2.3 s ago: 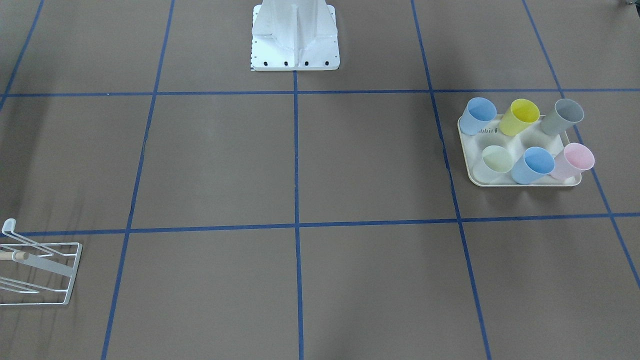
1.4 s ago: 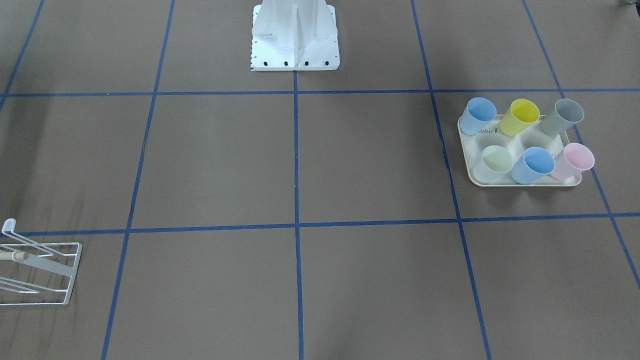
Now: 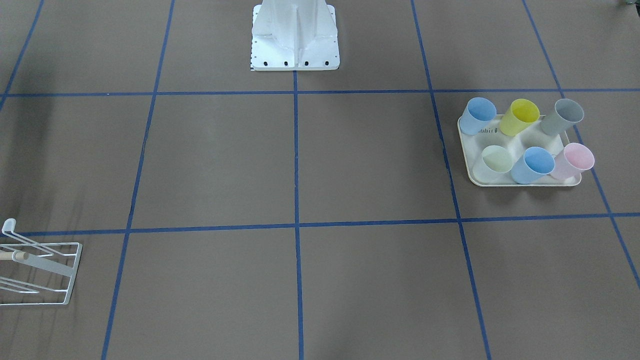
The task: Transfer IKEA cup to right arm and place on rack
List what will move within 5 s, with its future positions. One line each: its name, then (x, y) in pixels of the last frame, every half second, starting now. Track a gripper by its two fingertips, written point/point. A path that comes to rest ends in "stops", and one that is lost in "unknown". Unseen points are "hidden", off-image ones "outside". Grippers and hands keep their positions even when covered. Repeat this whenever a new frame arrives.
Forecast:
pink cup: (572, 161) (572, 161) (572, 161) (572, 161) (572, 161) (575, 161) (591, 159) (586, 155) (562, 150) (538, 145) (477, 140)
robot's left gripper: outside outside/(619, 140) (634, 151)/(597, 147) (615, 156)/(581, 152) (602, 162)/(582, 159) (590, 162)/(589, 162) (602, 160)/(601, 160) (636, 152)/(635, 152) (617, 148)/(617, 148) (562, 141)/(561, 141) (487, 136)/(486, 136)
robot's right gripper: outside (9, 150)/outside (74, 144)/(27, 156) (100, 145)/(55, 157) (104, 145)/(58, 157) (104, 145)/(59, 157) (105, 148)/(58, 161) (114, 159)/(66, 175) (162, 166)/(117, 189) (216, 162)/(179, 192) (265, 157)/(234, 189)

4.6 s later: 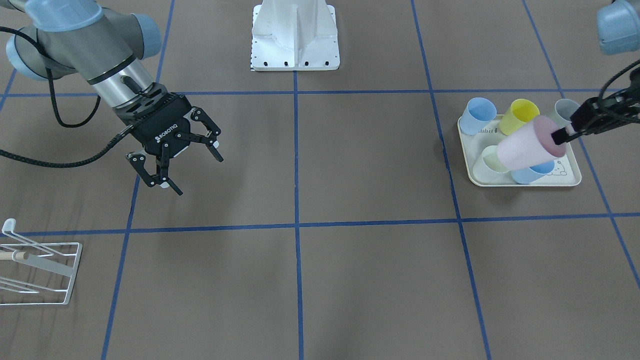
pink cup: (531, 144) (456, 138) (416, 133) (382, 127) (358, 123) (351, 119) (344, 116) (341, 117) (338, 120) (325, 134) (287, 159)
robot's left gripper: (536, 140)/(535, 140) (473, 135)/(472, 135) (429, 134)/(428, 134) (394, 126)/(393, 126) (380, 122)/(379, 122) (370, 118)/(369, 118) (365, 116)/(365, 116) (363, 115)/(362, 115) (363, 114)/(356, 113) (390, 123)/(355, 117) (437, 177)/(400, 176)
robot's right gripper: (227, 161)/(191, 192) (278, 155)/(249, 186) (303, 144)/(281, 173) (331, 125)/(309, 154) (342, 117)/(321, 147) (347, 114)/(327, 143) (347, 116)/(330, 141) (346, 119)/(330, 141) (343, 123)/(327, 145) (333, 133)/(316, 154) (297, 159)/(275, 179)

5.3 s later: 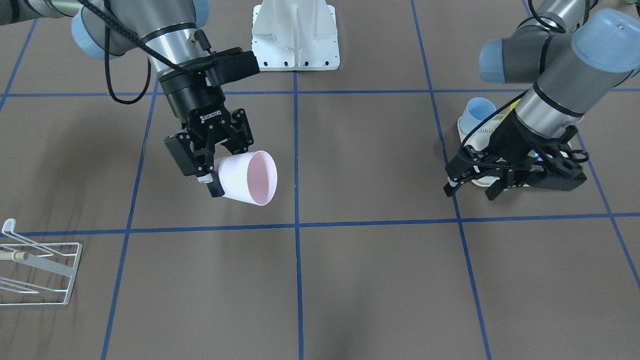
pink cup: (247, 178) (143, 219) hidden hidden hidden hidden hidden hidden hidden hidden hidden
robot's left gripper: (484, 196)/(446, 193) (540, 200)/(499, 192) (548, 198)/(507, 189) (547, 195)/(506, 186) stops
robot's right gripper: (248, 177)/(222, 194) (130, 218)/(102, 238) outside outside outside outside outside outside outside outside outside

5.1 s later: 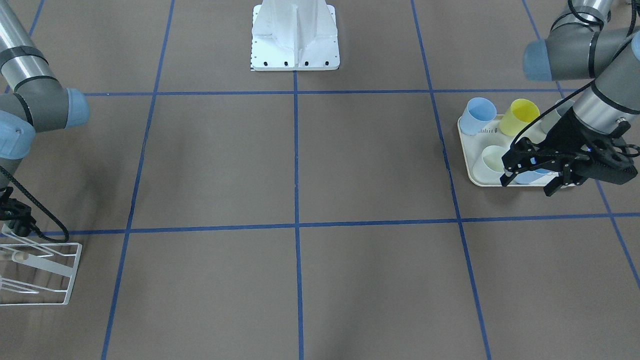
light blue cup: (533, 165) (533, 165) (533, 165) (533, 165) (533, 165) (533, 165) (534, 165) (544, 164) (554, 163) (533, 159) (487, 153)
robot's left gripper: (545, 193)/(504, 183) (574, 176)/(532, 167) (613, 151)/(571, 143) (609, 135)/(570, 129) (577, 149)/(541, 145) (562, 158)/(532, 152) (549, 161)/(532, 158) (541, 159)/(540, 159) (572, 162)/(571, 162) (565, 160)/(564, 160) (523, 162)/(523, 162)
robot's right gripper: outside outside (38, 236)/outside (124, 190)/(74, 216) (155, 163)/(112, 189) (158, 161)/(116, 187) (160, 161)/(119, 186) (162, 162)/(121, 187) (169, 160)/(130, 186) (192, 159)/(154, 186) (230, 152)/(199, 183)

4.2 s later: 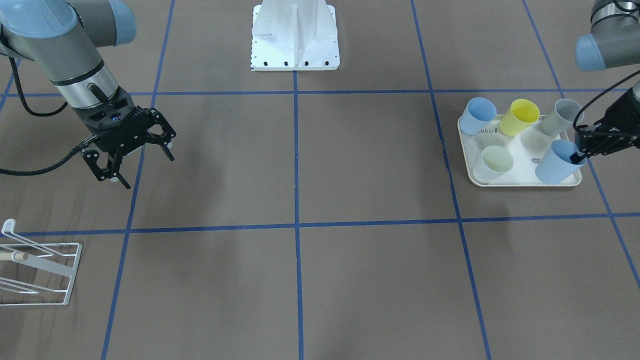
light blue cup: (559, 162) (513, 156) (467, 151) (424, 141) (385, 128) (351, 121) (339, 120) (331, 118) (328, 117) stops
robot's left gripper: (576, 161)/(575, 161) (553, 162)/(552, 162) (490, 157)/(490, 157) (434, 138)/(433, 138) (392, 125)/(391, 125) (364, 122)/(363, 122) (349, 120)/(348, 120) (344, 118)/(343, 117) (342, 116)/(341, 115) stops
robot's right gripper: (175, 160)/(135, 186) (207, 156)/(172, 184) (245, 155)/(217, 187) (269, 152)/(248, 183) (297, 135)/(276, 163) (316, 119)/(294, 147) (330, 112)/(309, 141) (330, 114)/(309, 142) (328, 122)/(308, 145) stops

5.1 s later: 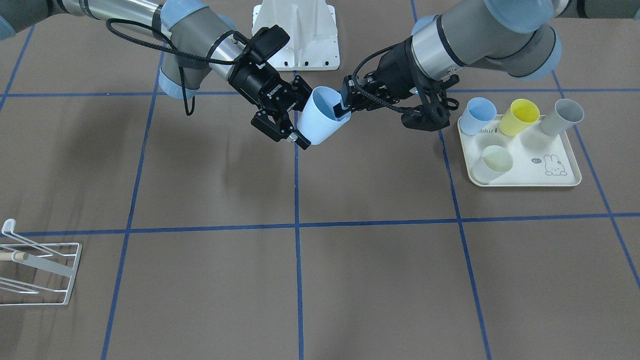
light blue cup: (323, 116) (312, 126) (299, 136) (234, 166) hidden hidden hidden hidden hidden hidden hidden
robot's left gripper: (338, 114)/(336, 114) (346, 115)/(325, 111) (382, 129)/(349, 121) (455, 171)/(423, 165) (521, 191)/(484, 184) (534, 188)/(496, 179) stops
robot's right gripper: (325, 126)/(308, 146) (323, 127)/(307, 146) (301, 147)/(282, 165) (250, 170)/(225, 188) (131, 202)/(97, 224) outside outside outside outside outside outside

